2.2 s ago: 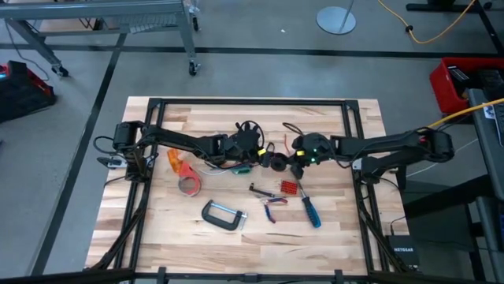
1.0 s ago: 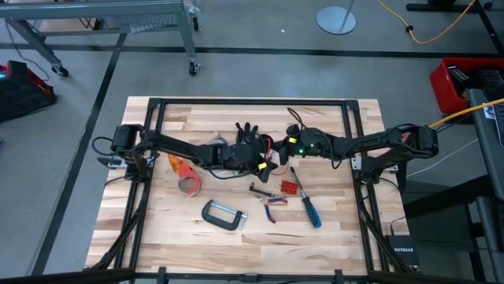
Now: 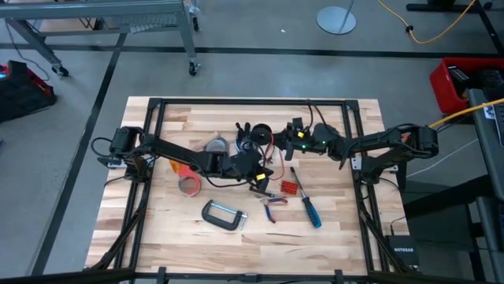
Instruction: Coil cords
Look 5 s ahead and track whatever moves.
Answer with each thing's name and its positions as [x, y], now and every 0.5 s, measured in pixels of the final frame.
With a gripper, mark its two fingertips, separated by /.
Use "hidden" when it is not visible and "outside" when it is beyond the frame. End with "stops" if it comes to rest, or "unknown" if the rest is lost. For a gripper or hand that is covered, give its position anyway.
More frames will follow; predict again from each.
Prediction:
black wire spool: [261, 135] [272, 150] [286, 159] [294, 158] [294, 152] [288, 149] [279, 148] [271, 148] [261, 144] [259, 142] [259, 140]
robot's left gripper: [273, 173]/[273, 173] [266, 179]/[266, 179] [261, 177]/[261, 177] [265, 168]/[265, 168] [267, 148]/[267, 148] [268, 135]/[268, 135] [269, 132]/[269, 132] [271, 136]/[271, 136] [271, 140]/[271, 140] [270, 146]/[270, 146] [270, 150]/[270, 150]
robot's right gripper: [264, 135]/[264, 135] [271, 151]/[271, 151] [291, 160]/[291, 160] [302, 156]/[302, 156] [302, 151]/[302, 151] [295, 147]/[295, 147] [281, 148]/[281, 148] [275, 149]/[275, 149] [263, 142]/[263, 142] stops

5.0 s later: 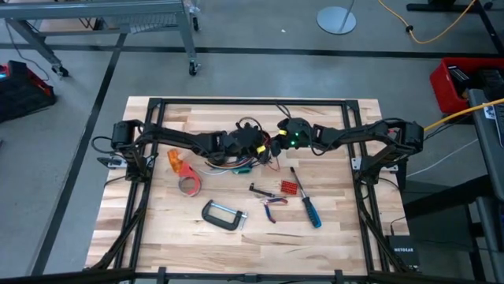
black wire spool: [259, 140] [257, 136] [254, 129] [265, 131] [276, 133] [283, 130] [291, 127] [292, 127] [293, 123] [295, 118] [295, 118]
thin red wire: [272, 157] [272, 156] [270, 152] [272, 152] [273, 151] [293, 157] [312, 163] [306, 159] [305, 158] [307, 154] [306, 153]
robot's left gripper: [270, 150]/[270, 150] [269, 158]/[269, 158] [268, 160]/[268, 160] [268, 163]/[268, 163] [268, 166]/[269, 167] [271, 168]/[273, 171] [281, 164]/[283, 167] [288, 165]/[290, 170] [294, 161]/[296, 166] stops
robot's right gripper: [267, 140]/[267, 140] [264, 138]/[264, 138] [258, 130]/[258, 130] [264, 131]/[264, 131] [281, 134]/[281, 134] [286, 130]/[286, 130] [294, 128]/[294, 128] [295, 128]/[295, 128] [295, 124]/[295, 124] [297, 119]/[297, 119] [297, 118]/[297, 118]

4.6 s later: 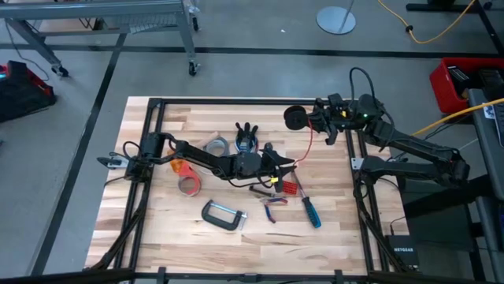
black wire spool: [295, 118] [295, 119] [294, 123] [295, 135] [301, 147] [302, 148] [293, 146] [276, 143] [271, 132] [270, 128] [279, 150]
thin red wire: [307, 153] [306, 154] [302, 155] [292, 157] [277, 157] [274, 142] [278, 135] [277, 142] [274, 147] [271, 153] [270, 161]
robot's left gripper: [295, 162]/[297, 167] [296, 164]/[296, 165] [293, 166]/[293, 167] [273, 167]/[273, 167] [258, 156]/[258, 156] [262, 137]/[262, 137] [270, 126]/[270, 126] [273, 132]/[273, 132] [276, 148]/[276, 148] [265, 154]/[265, 154] [263, 154]/[263, 154]
robot's right gripper: [298, 118]/[298, 118] [297, 118]/[297, 118] [296, 123]/[296, 123] [297, 136]/[297, 136] [306, 150]/[306, 150] [307, 148]/[307, 148] [299, 146]/[299, 146] [281, 143]/[281, 143] [272, 129]/[272, 129] [273, 126]/[273, 126] [282, 150]/[282, 150]

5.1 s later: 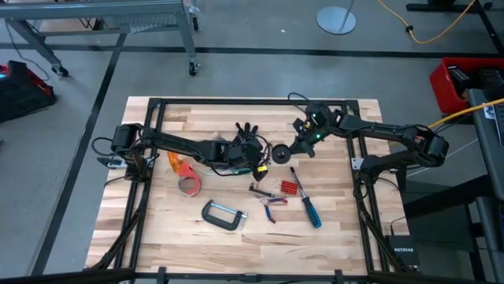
black wire spool: [281, 154] [284, 153] [283, 153] [280, 147] [276, 142] stops
thin red wire: [269, 163] [269, 165] [304, 163] [299, 159] [294, 154] stops
robot's left gripper: [263, 154]/[263, 154] [267, 150]/[267, 150] [265, 156]/[267, 159] [265, 168]/[267, 171] [287, 172]/[289, 175] [285, 168]/[288, 173] [284, 168]/[286, 172] [283, 165]/[285, 169] [283, 165]/[285, 170] [283, 173]/[286, 178] [284, 162]/[287, 166]
robot's right gripper: [285, 154]/[285, 154] [290, 154]/[290, 154] [289, 153]/[289, 153] [286, 149]/[286, 149] [279, 140]/[279, 140] stops

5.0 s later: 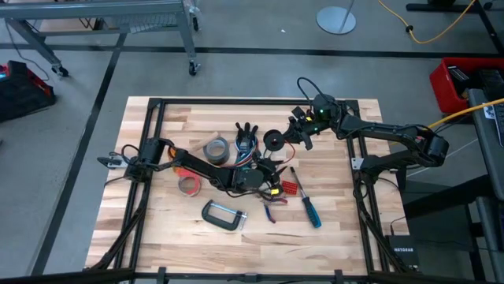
black wire spool: [273, 140] [273, 140] [273, 140] [277, 143] [281, 147] [279, 149] [277, 150] [270, 151] [264, 150] [259, 145] [255, 138]
thin red wire: [292, 155] [292, 155] [292, 154] [282, 156] [272, 157] [272, 153] [275, 151] [270, 152] [264, 151] [259, 148] [255, 144]
robot's left gripper: [284, 162]/[287, 166] [284, 160]/[287, 165] [284, 163]/[285, 163] [273, 169]/[273, 169] [252, 164]/[252, 164] [256, 150]/[256, 150] [268, 145]/[268, 145] [271, 144]/[271, 144] [273, 149]/[273, 149] [271, 153]/[271, 153] [265, 154]/[265, 154]
robot's right gripper: [277, 141]/[277, 141] [277, 140]/[277, 140] [277, 140]/[277, 140] [279, 142]/[279, 142] [285, 146]/[285, 146] [284, 150]/[284, 150] [285, 150]/[285, 150] [276, 152]/[276, 151] [267, 148]/[267, 148] [264, 143]/[264, 143] [259, 139]/[259, 139]

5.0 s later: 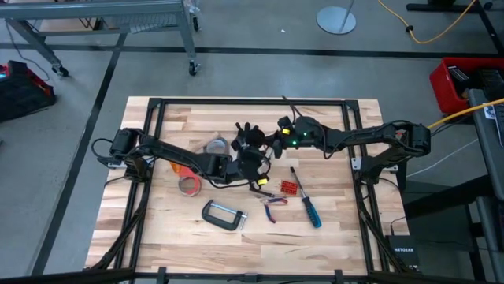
black wire spool: [255, 138] [255, 142] [254, 146] [256, 153] [262, 164] [267, 171] stops
thin red wire: [255, 144] [255, 147] [255, 150] [257, 155] [262, 165] [267, 171] [269, 172] [270, 172] [270, 171] stops
robot's left gripper: [265, 154]/[265, 154] [260, 156]/[261, 158] [257, 164]/[259, 166] [256, 168]/[257, 168] [253, 175]/[253, 175] [258, 176]/[258, 176] [260, 175]/[260, 176] [259, 170]/[259, 170] [264, 166]/[264, 167] [266, 163]/[266, 163] [264, 158]/[266, 162]
robot's right gripper: [259, 139]/[259, 139] [258, 143]/[258, 143] [258, 148]/[258, 148] [259, 151]/[259, 151] [267, 166]/[267, 166] [272, 172]/[272, 172] stops

